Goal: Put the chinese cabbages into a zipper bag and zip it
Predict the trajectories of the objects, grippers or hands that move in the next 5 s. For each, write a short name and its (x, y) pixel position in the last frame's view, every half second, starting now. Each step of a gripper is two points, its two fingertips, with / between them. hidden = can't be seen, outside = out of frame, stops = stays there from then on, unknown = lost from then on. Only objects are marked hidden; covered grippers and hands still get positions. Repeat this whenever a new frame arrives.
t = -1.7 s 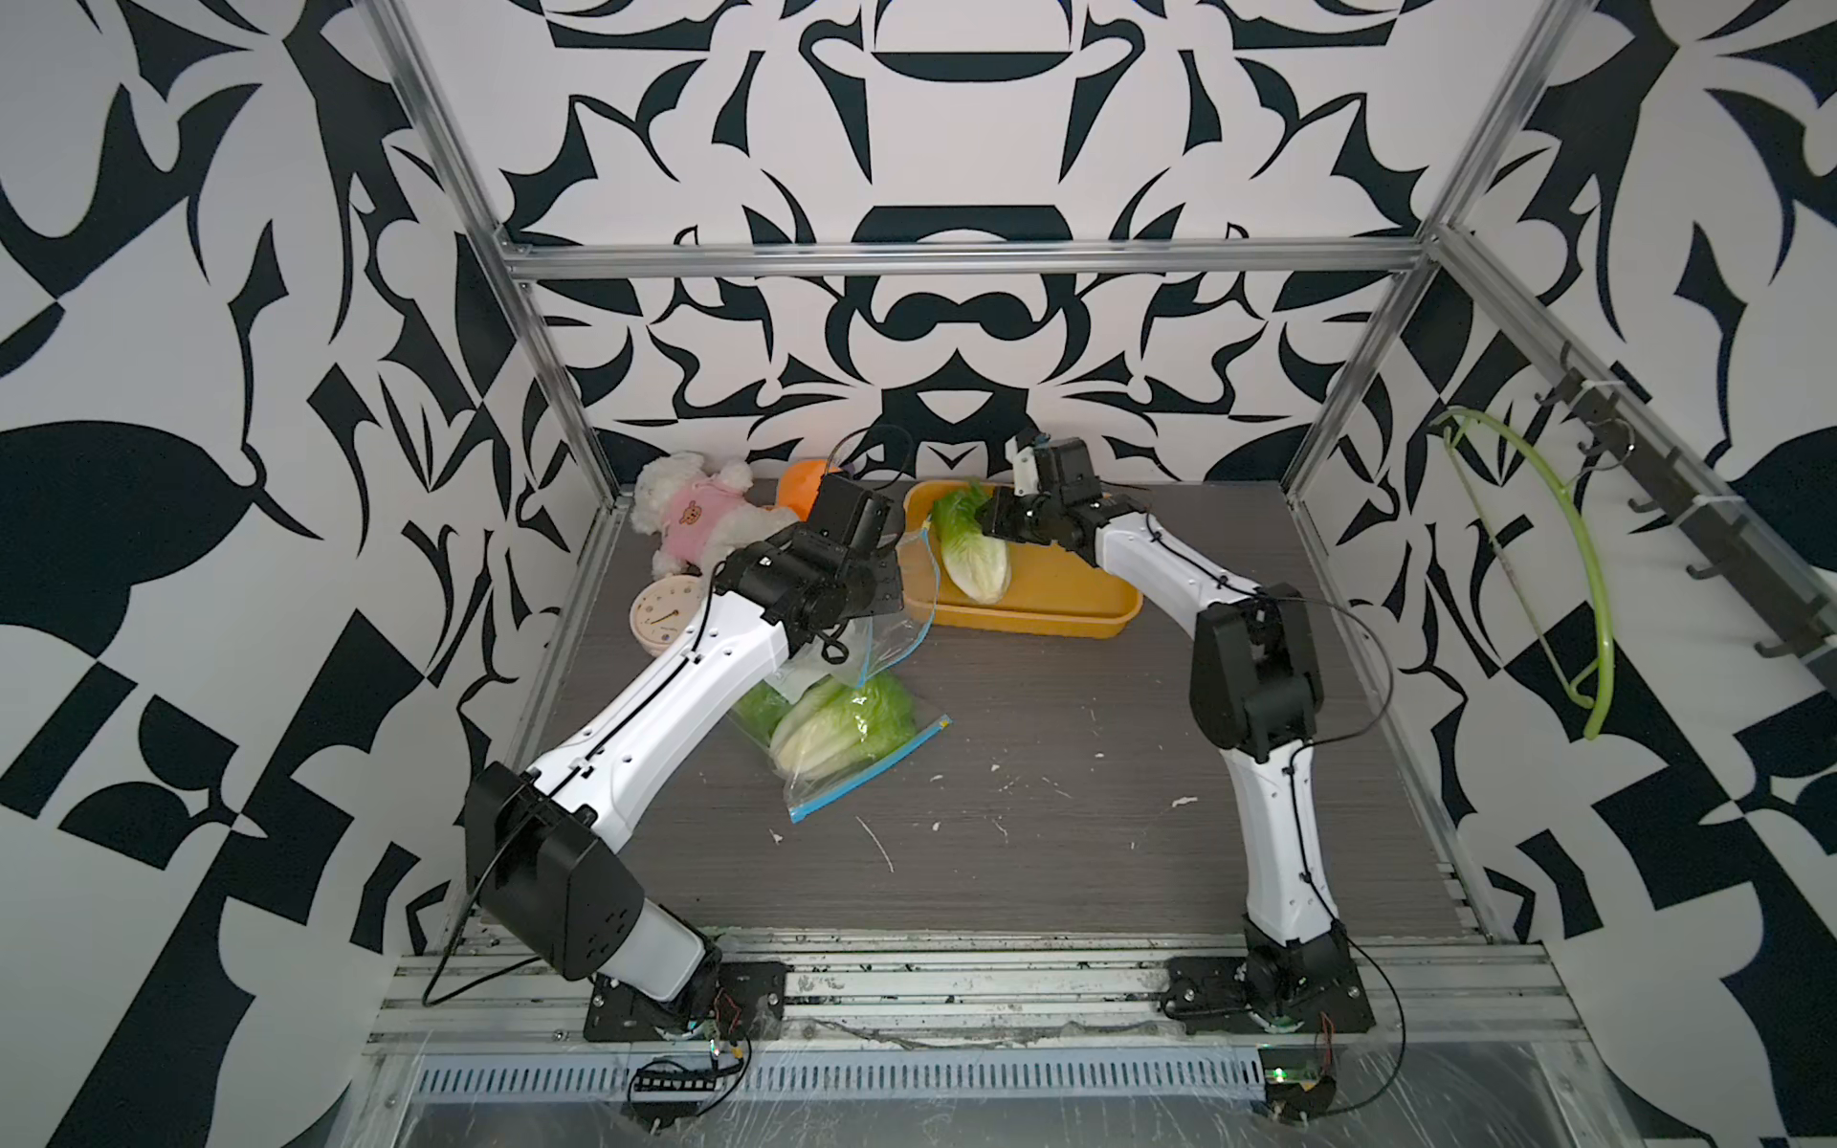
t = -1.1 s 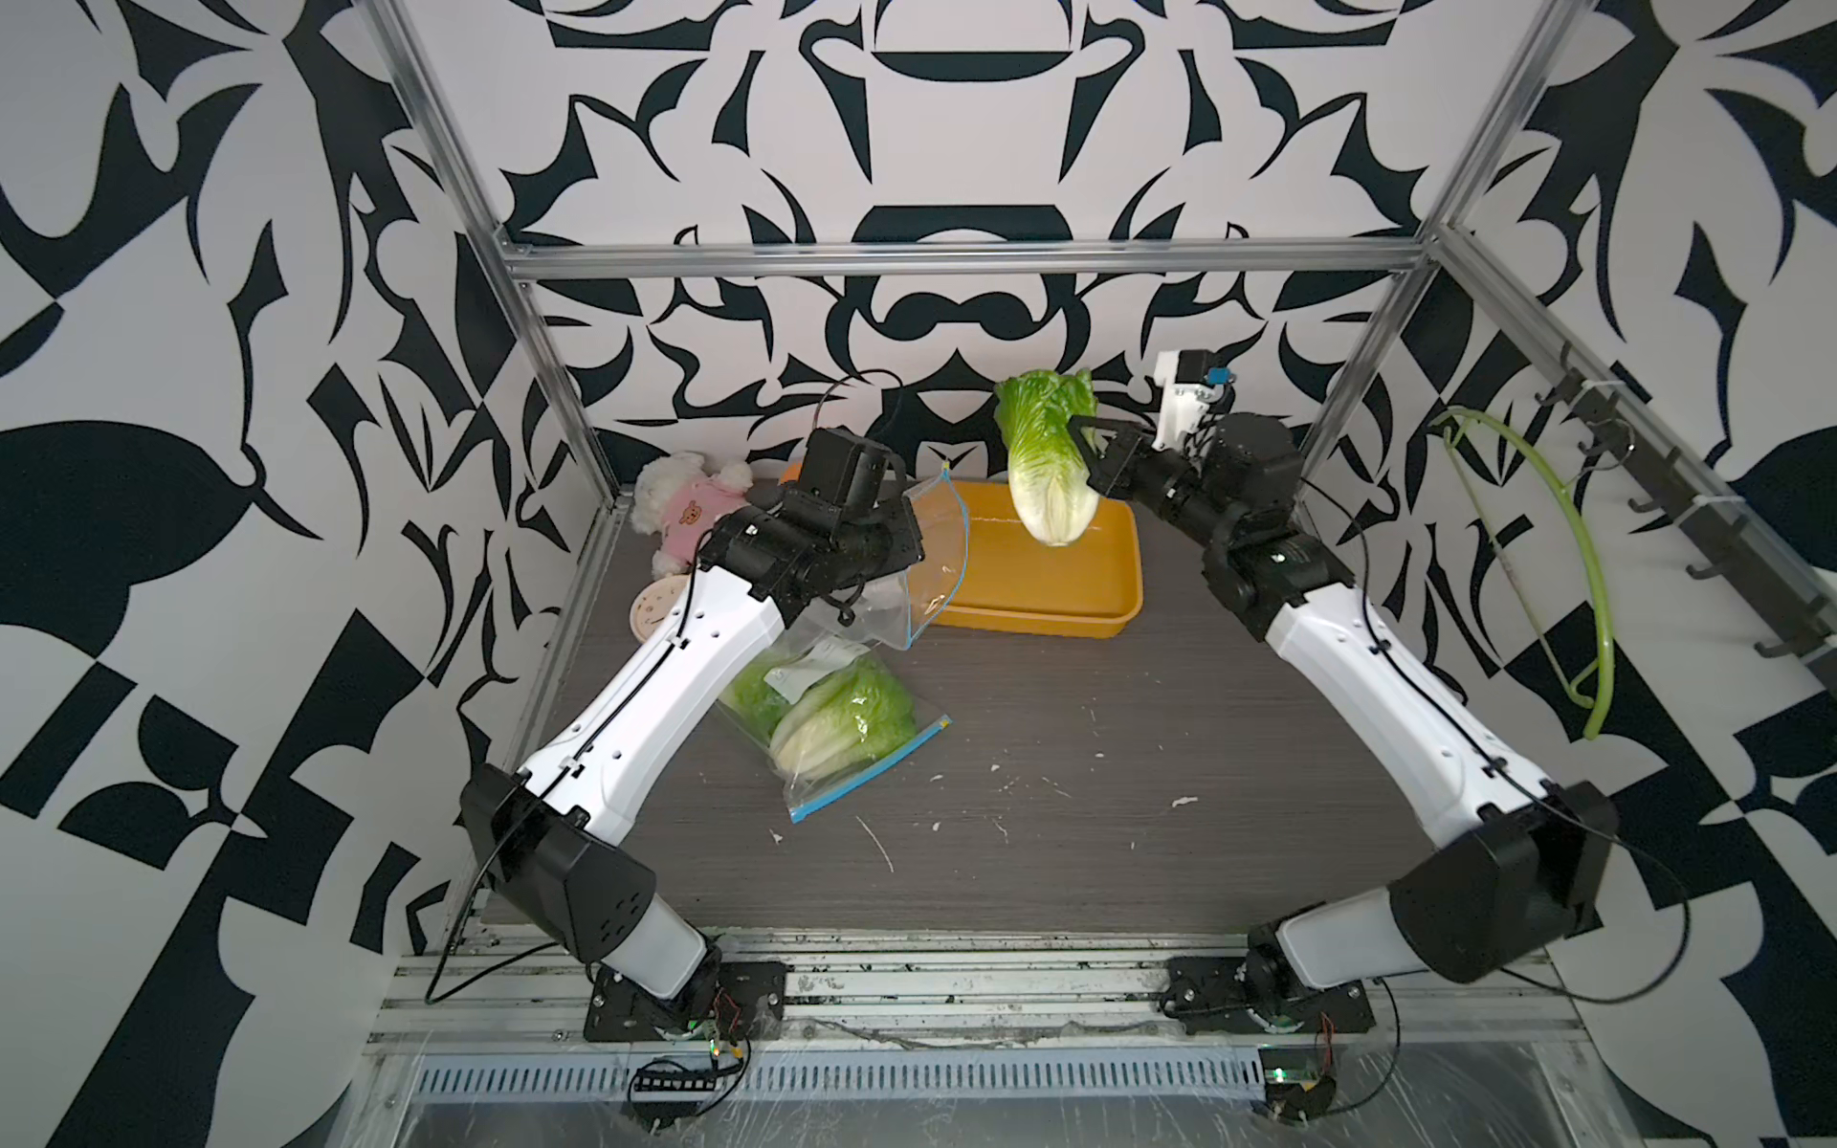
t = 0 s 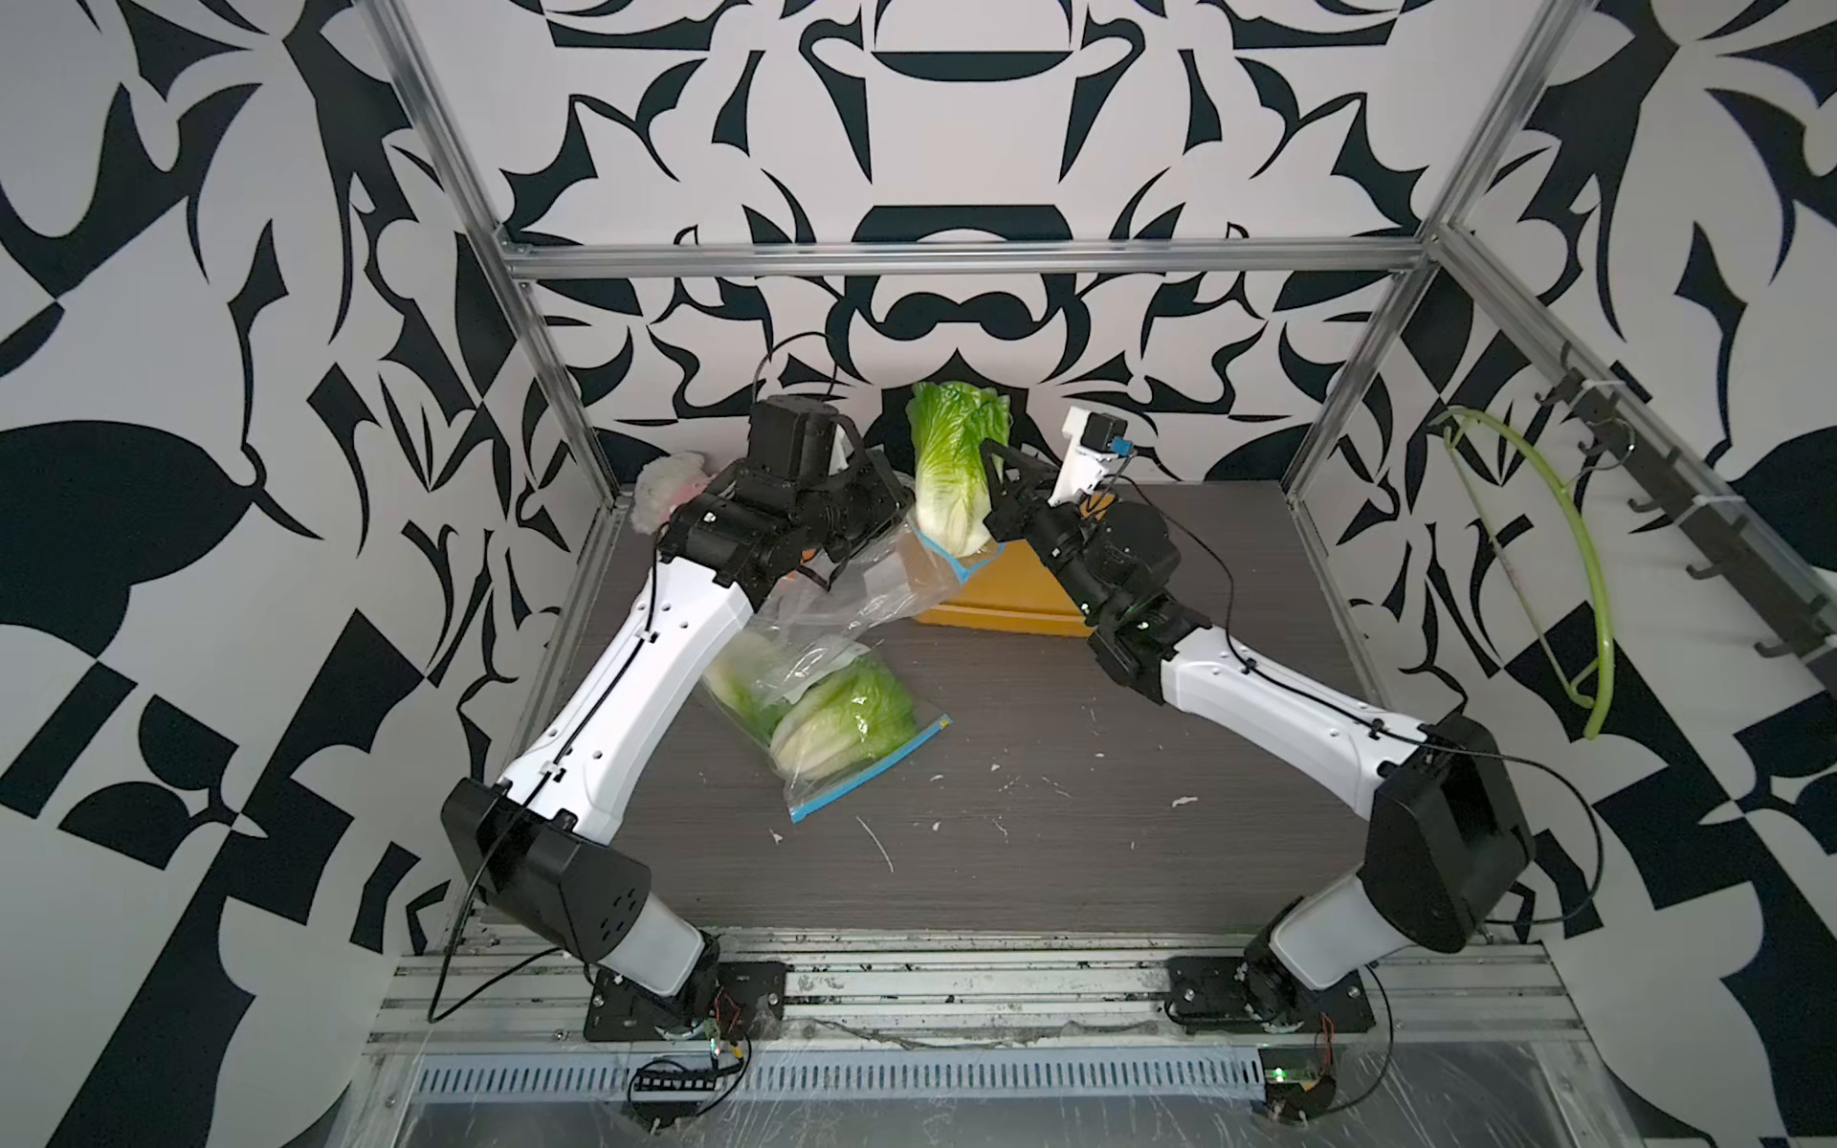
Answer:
chinese cabbage: (956, 468) (956, 468) (961, 488) (966, 508) (963, 507) (958, 513) (957, 519) (951, 524) (929, 530) (928, 540) (936, 544)
clear zipper bag with blue seal: (870, 588) (861, 568) (860, 549) (844, 528) (816, 517) (811, 517) (808, 518) (802, 515) (787, 502) (791, 510) (798, 518)
left gripper: (907, 499)/(904, 511) (903, 475)/(902, 486) (916, 465)/(915, 476) (935, 460)/(932, 472) stops
right gripper: (984, 445)/(987, 508) (989, 451)/(981, 514) (994, 479)/(986, 538) (992, 514)/(989, 566) (989, 516)/(1000, 562) (997, 508)/(1019, 551) (996, 495)/(1020, 529) (986, 488)/(1005, 510) (963, 505)/(978, 525) stops

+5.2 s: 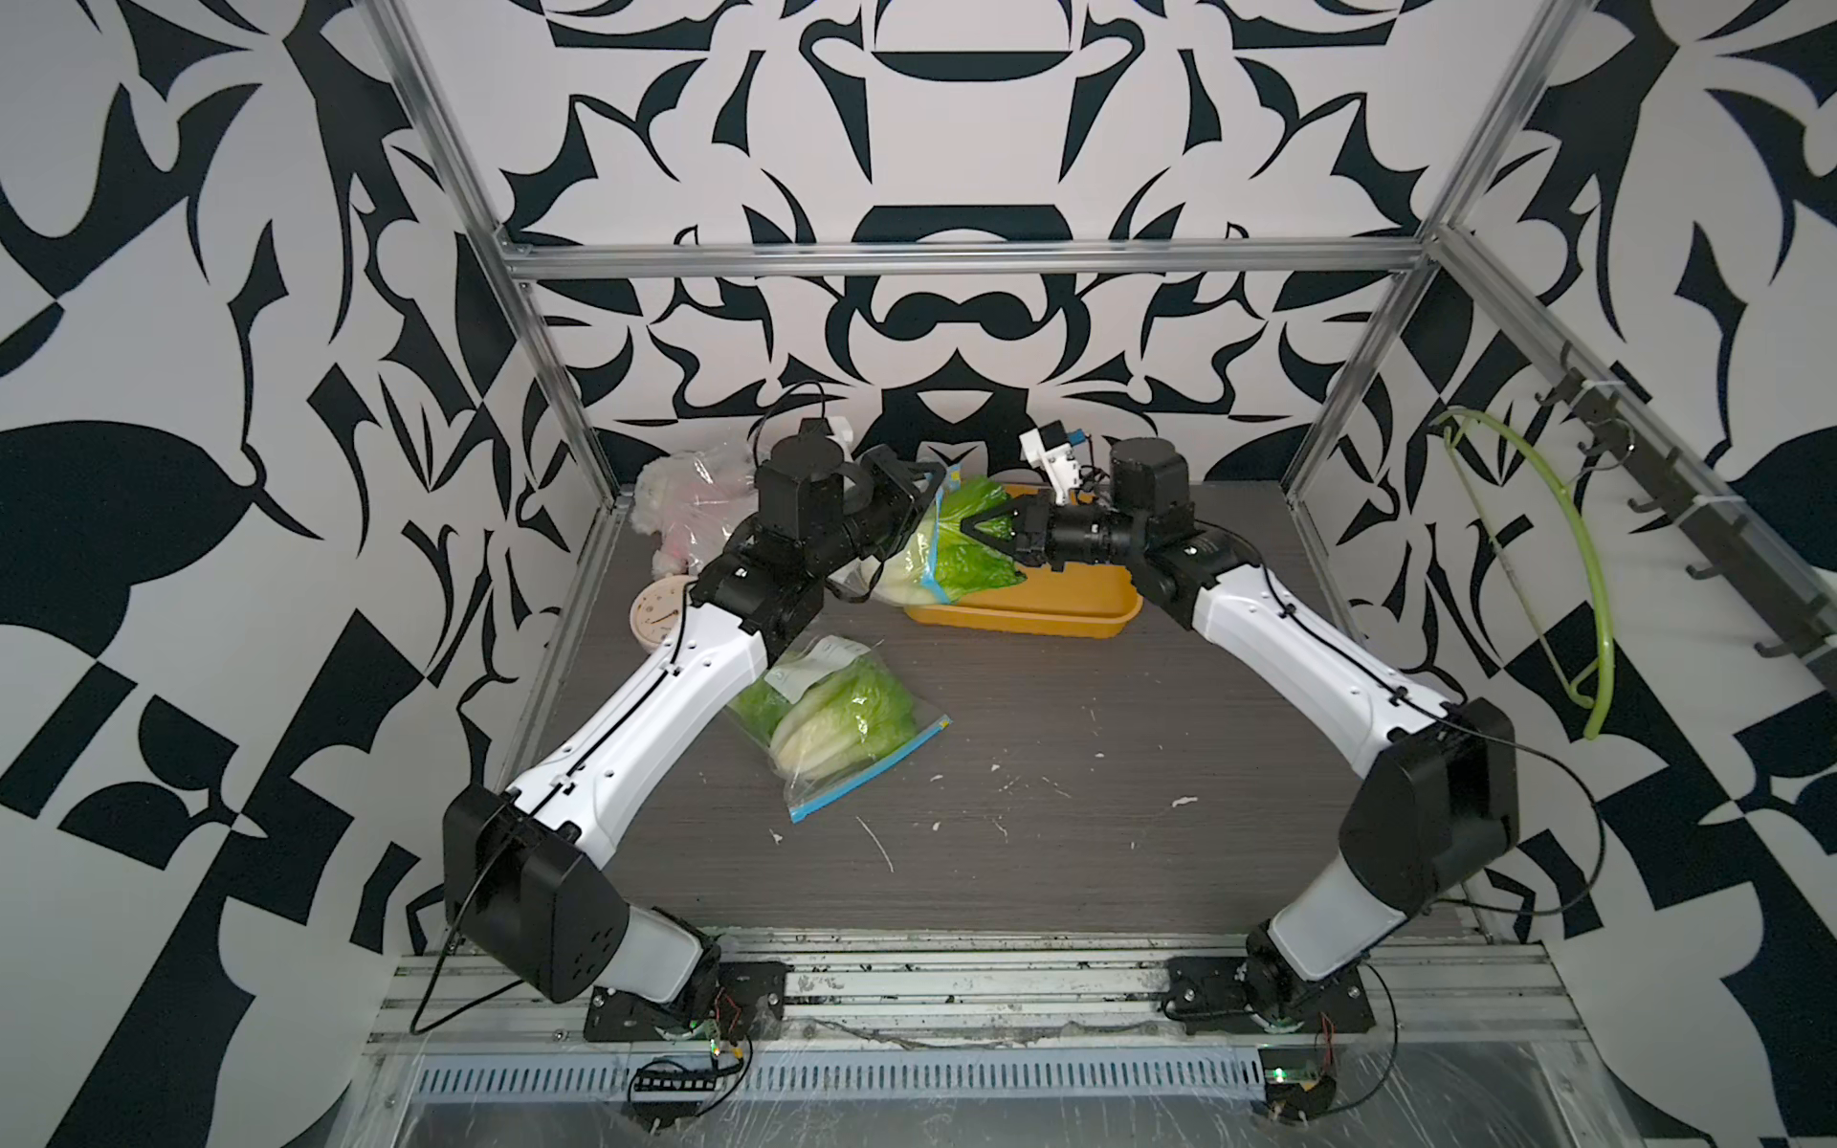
chinese cabbage: (941, 542) (923, 538) (921, 542) (934, 544) (950, 542) (960, 544) (976, 549) (1029, 575) (1068, 633) (1053, 665) (1011, 697)
clear zipper bag with blue seal: (801, 519) (809, 526) (857, 535) (907, 540) (941, 540) (952, 540) (960, 553) (1016, 580) (1071, 614) (1059, 643) (1033, 662)
left gripper: (941, 471)/(939, 482) (937, 462)/(934, 474) (937, 454)/(935, 466) (943, 451)/(940, 462) (950, 451)/(947, 462) (950, 455)/(947, 466) (955, 477)/(952, 488) (994, 538)/(991, 551) (1007, 594)/(1001, 613) (919, 587)/(906, 616) (949, 647)/(940, 663)
right gripper: (961, 519)/(979, 540) (951, 513)/(964, 535) (951, 514)/(962, 539) (986, 525)/(998, 550) (1042, 540)/(1053, 563) (1023, 551)/(1033, 568) (1033, 540)/(1039, 554) (1049, 520)/(1056, 534) (1051, 524)/(1060, 537) (1060, 563)/(1069, 575) (1044, 583)/(1052, 594)

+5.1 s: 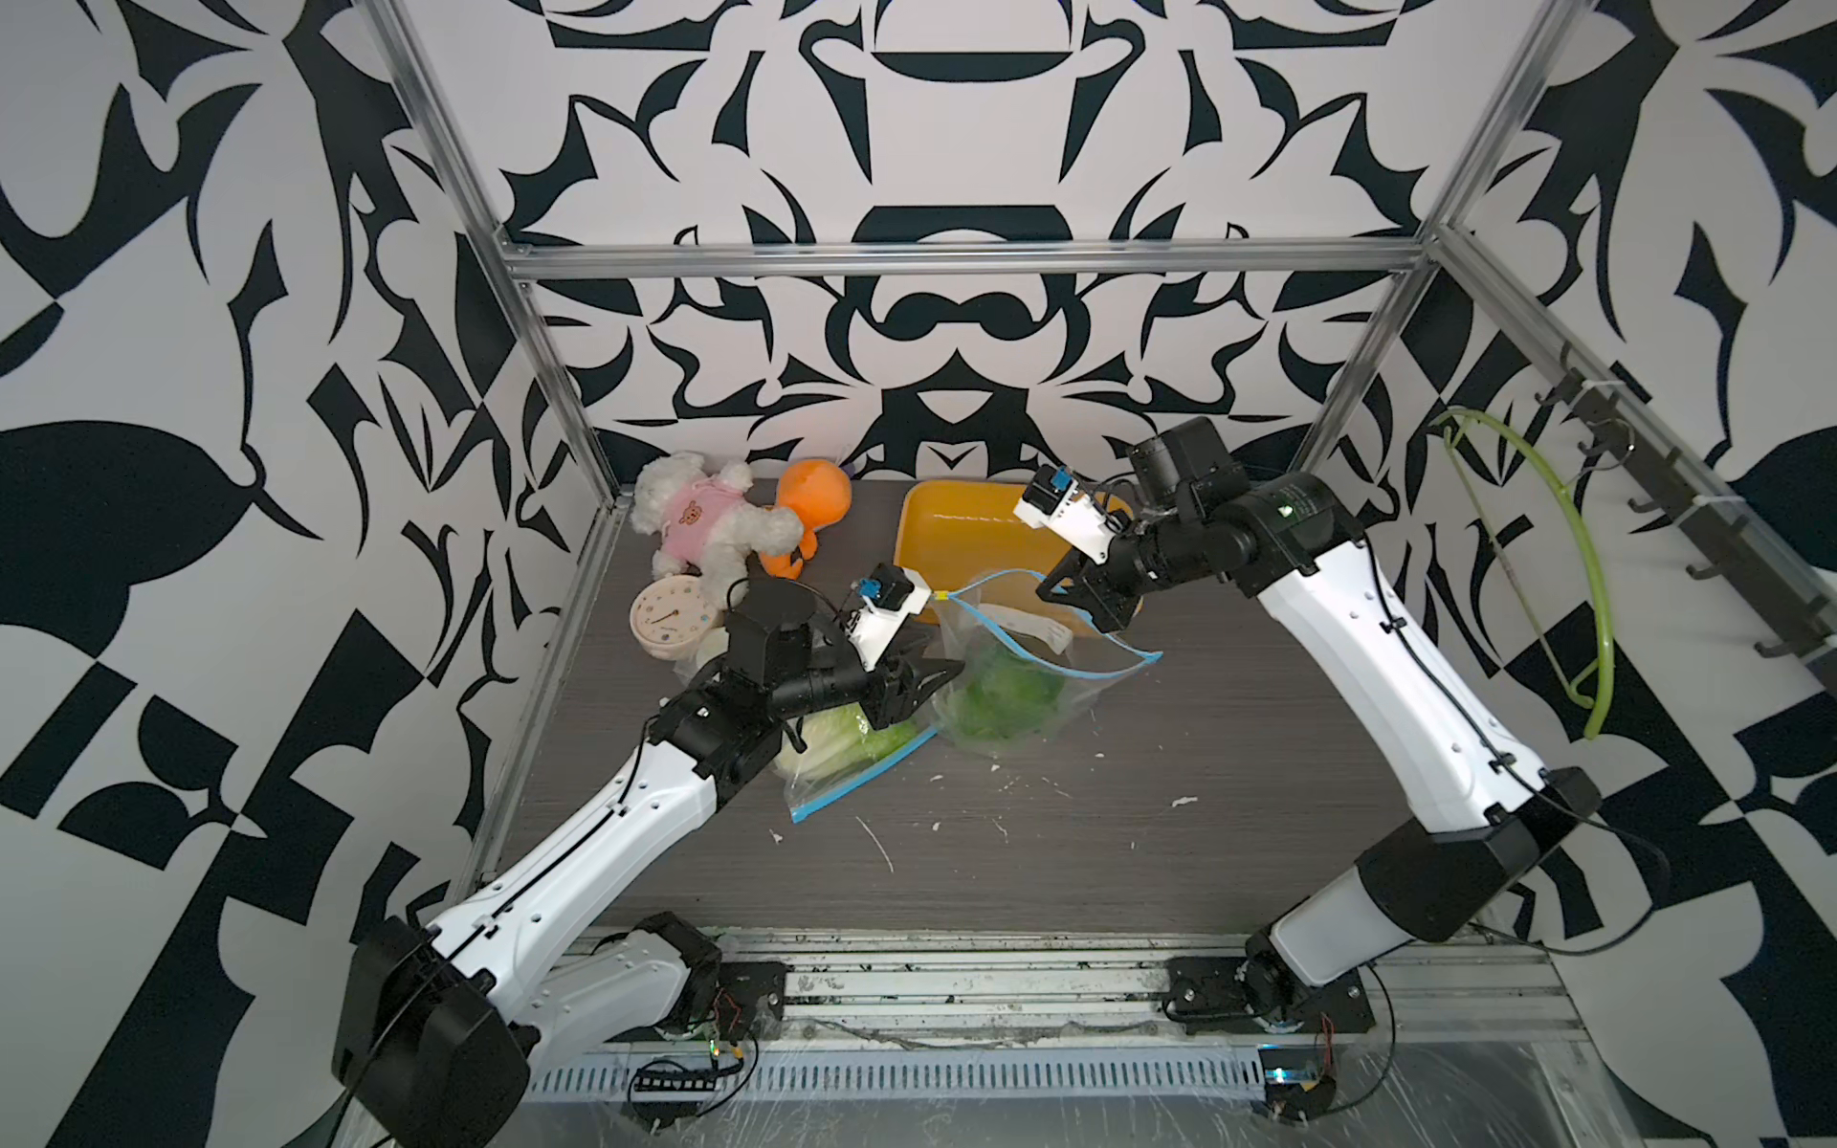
clear zipper bag with blue seal: (1028, 666) (1020, 668) (1016, 669) (1016, 669) (1017, 685) (1017, 716) stops
left gripper: (961, 663)/(953, 674) (944, 641)/(937, 653) (940, 620)/(935, 632) (948, 610)/(945, 621) (953, 617)/(950, 628) stops
right gripper: (1039, 585)/(1048, 597) (1032, 584)/(1041, 595) (1026, 583)/(1035, 594) (1024, 583)/(1031, 594) (1003, 592)/(1011, 604) (959, 610)/(975, 626) (952, 613)/(967, 629) stops

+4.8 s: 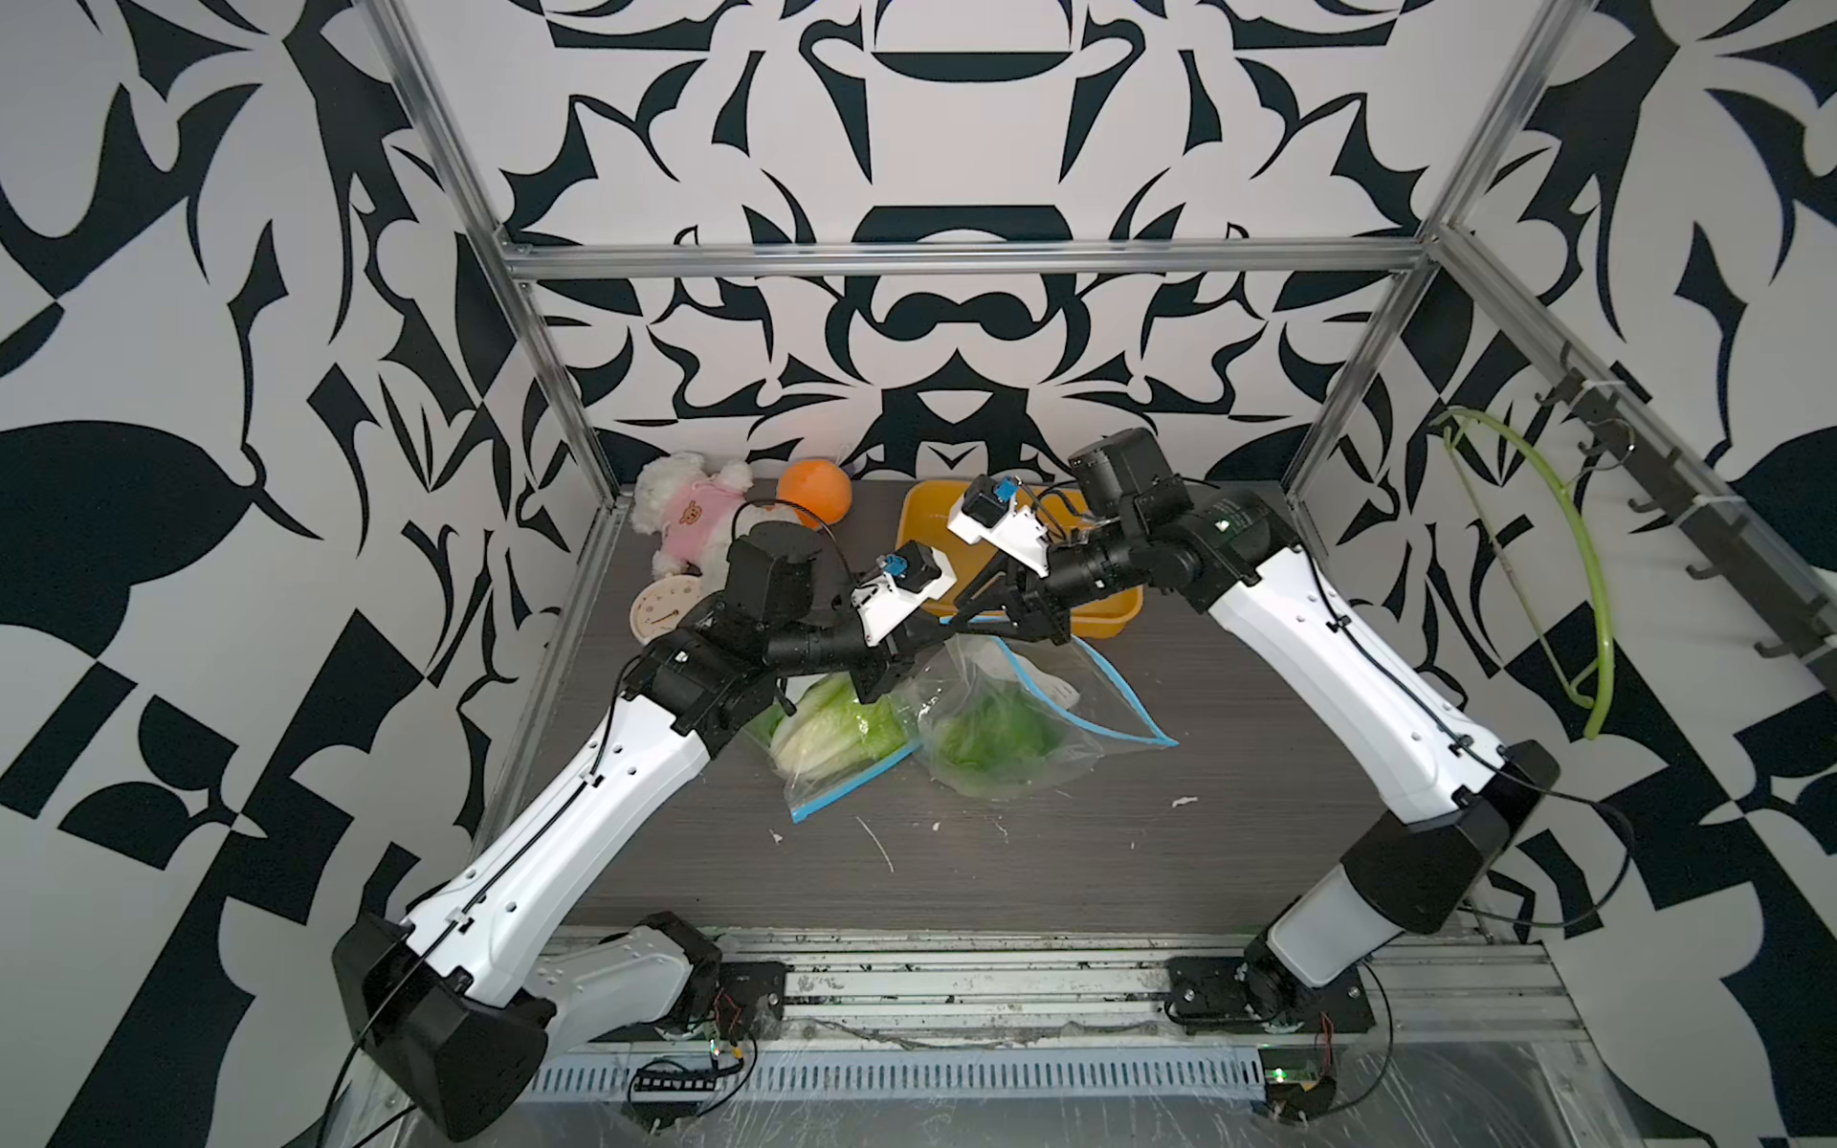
chinese cabbage: (996, 735) (999, 735) (1005, 735) (1005, 735) (998, 707) (994, 689) (995, 684) (994, 692) (1020, 715) (1057, 738) (1060, 738)
clear zipper bag with blue seal: (1019, 715) (1019, 712) (1025, 706) (1025, 704) (1011, 671) (996, 651) (1001, 641) (1025, 660) (1072, 709) (1116, 755) (1115, 755)
left gripper: (956, 626)/(953, 634) (956, 629)/(953, 637) (964, 617)/(961, 626) (967, 610)/(964, 618) (942, 583)/(939, 592) (908, 554)/(905, 563) (911, 550)/(908, 559) (1036, 625)/(1032, 635) (1155, 721)/(1145, 738) (1166, 774)/(1156, 795) (972, 726)/(980, 739)
right gripper: (950, 614)/(961, 629) (950, 611)/(959, 623) (956, 606)/(964, 617) (970, 601)/(979, 612) (1005, 584)/(1012, 595) (1078, 568)/(1083, 580) (1117, 563)/(1122, 575) (1164, 545)/(1175, 569) (1202, 556)/(1215, 585) (1215, 591)/(1226, 618) (1192, 620)/(1198, 651)

